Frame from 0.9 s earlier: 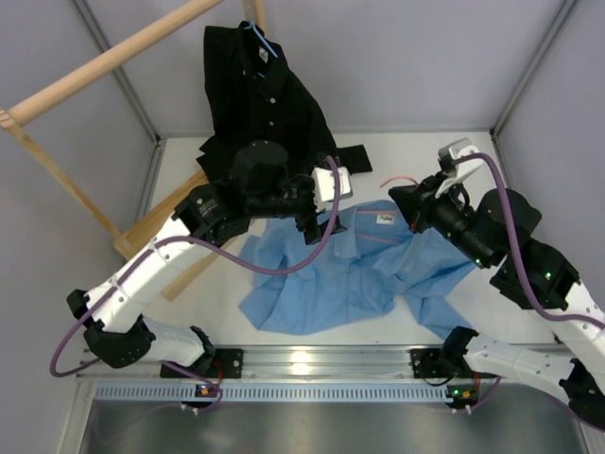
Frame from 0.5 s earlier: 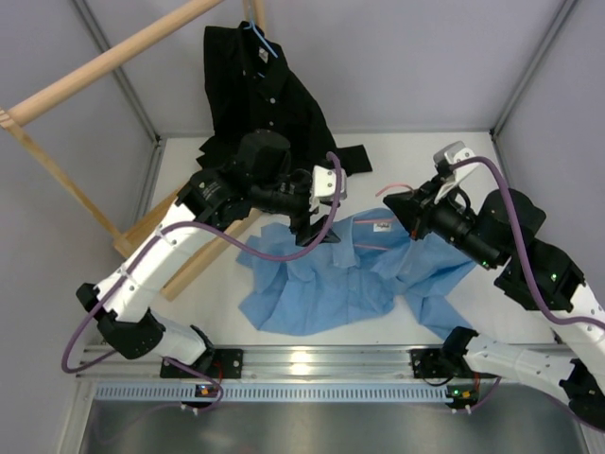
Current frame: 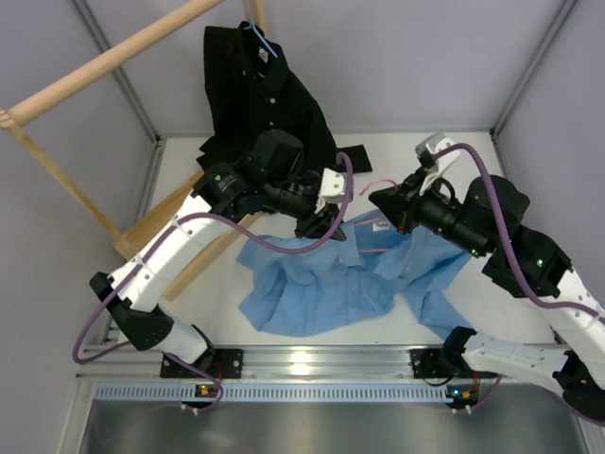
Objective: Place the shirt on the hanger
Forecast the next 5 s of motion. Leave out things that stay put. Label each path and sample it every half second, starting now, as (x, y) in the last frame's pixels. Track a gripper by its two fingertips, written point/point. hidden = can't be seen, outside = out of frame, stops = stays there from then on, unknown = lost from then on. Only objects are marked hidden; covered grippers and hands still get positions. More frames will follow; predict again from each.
light blue shirt: (352, 276) (353, 276) (352, 278) (346, 281) (341, 284) (340, 285) (339, 282) (342, 263) (336, 225) (303, 168) (265, 151)
pink hanger: (374, 230) (373, 230) (372, 233) (364, 241) (359, 249) (357, 250) (360, 244) (366, 216) (357, 175) (310, 107) (273, 72)
robot's left gripper: (346, 232)/(345, 239) (344, 232)/(344, 232) (344, 233)/(344, 233) (332, 239)/(331, 239) (323, 244)/(323, 245) (321, 243)/(321, 244) (323, 237)/(322, 238) (320, 184)/(324, 224) (228, 175)/(263, 204) (220, 245)/(251, 260) (198, 244)/(230, 254)
robot's right gripper: (371, 194)/(372, 193) (364, 195)/(365, 194) (368, 208)/(385, 193) (417, 258)/(437, 228) (413, 274)/(426, 248) (408, 278)/(414, 261) (411, 277)/(412, 275) (425, 257)/(426, 256) (412, 232)/(413, 230) (363, 172)/(364, 170) (338, 128)/(339, 127)

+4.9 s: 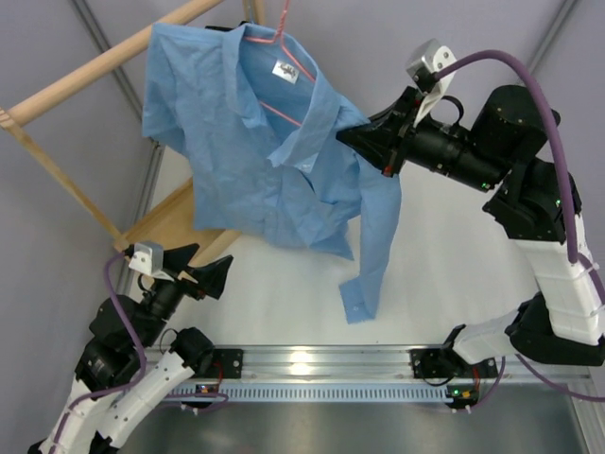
light blue shirt: (268, 153) (243, 137) (241, 202) (230, 196) (204, 184) (206, 184) (211, 181) (216, 178) stops
pink hanger: (275, 75) (258, 52) (229, 131) (206, 122) (155, 93) (165, 93) (178, 90) (191, 84) stops
robot's left gripper: (198, 244)/(230, 254) (198, 244)/(230, 254) (196, 245)/(228, 255) (195, 245)/(227, 256) (190, 246)/(222, 255) (194, 246)/(225, 256) (200, 246)/(231, 257) (202, 244)/(234, 255) (191, 239)/(228, 238) (170, 243)/(206, 232) (184, 245)/(220, 241)
robot's right gripper: (338, 133)/(339, 131) (319, 118)/(320, 116) (282, 175)/(283, 174) (258, 175)/(259, 174) (205, 148)/(206, 147) (203, 147)/(204, 146) (229, 127)/(230, 126) (236, 127)/(251, 113) (323, 155)/(360, 130) (427, 237)/(469, 234) (437, 238)/(480, 239)

